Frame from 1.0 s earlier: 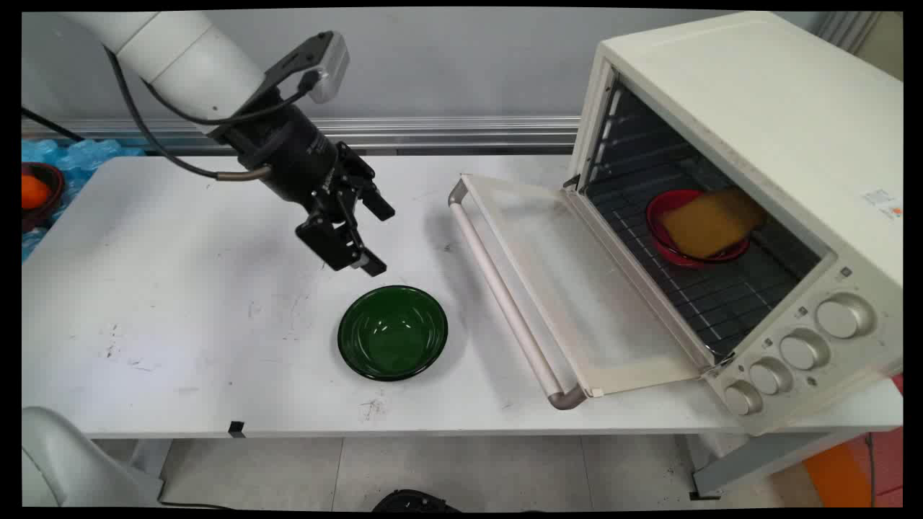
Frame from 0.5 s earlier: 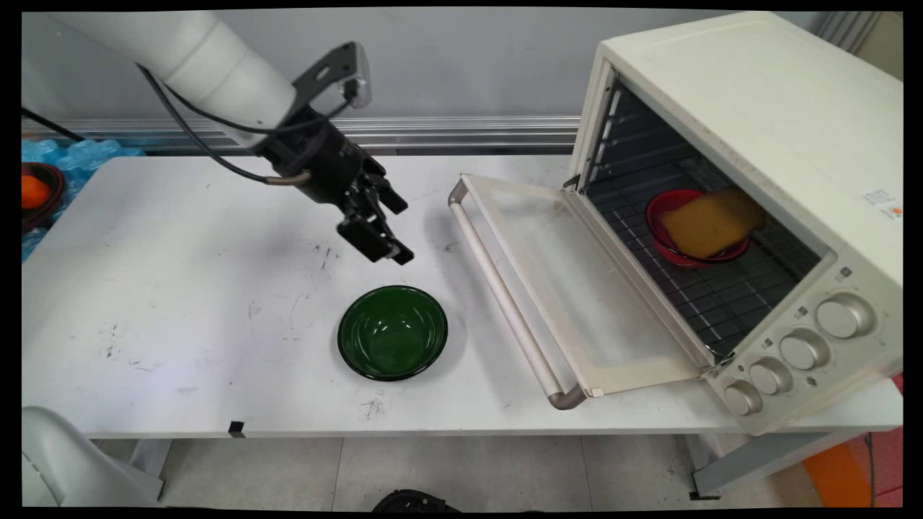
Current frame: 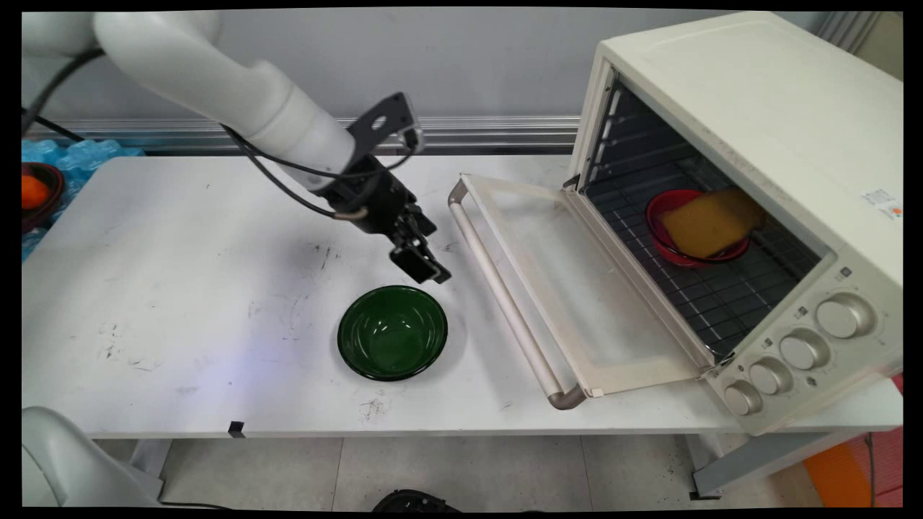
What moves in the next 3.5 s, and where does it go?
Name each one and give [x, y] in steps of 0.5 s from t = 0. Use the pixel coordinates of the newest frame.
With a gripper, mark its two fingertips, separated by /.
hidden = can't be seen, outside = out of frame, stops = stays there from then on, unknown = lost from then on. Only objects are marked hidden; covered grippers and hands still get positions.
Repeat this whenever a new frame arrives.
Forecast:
toaster oven glass door: [574, 283] [574, 283] [574, 283] [574, 283] [578, 278] [587, 266] [604, 247] [629, 226]
black robot gripper: [444, 277]/[431, 229] [467, 289]/[453, 243] [478, 289]/[463, 244] [488, 287]/[473, 245] [496, 281]/[480, 240] [509, 265]/[493, 225] [534, 235]/[516, 199] [564, 200]/[547, 167]

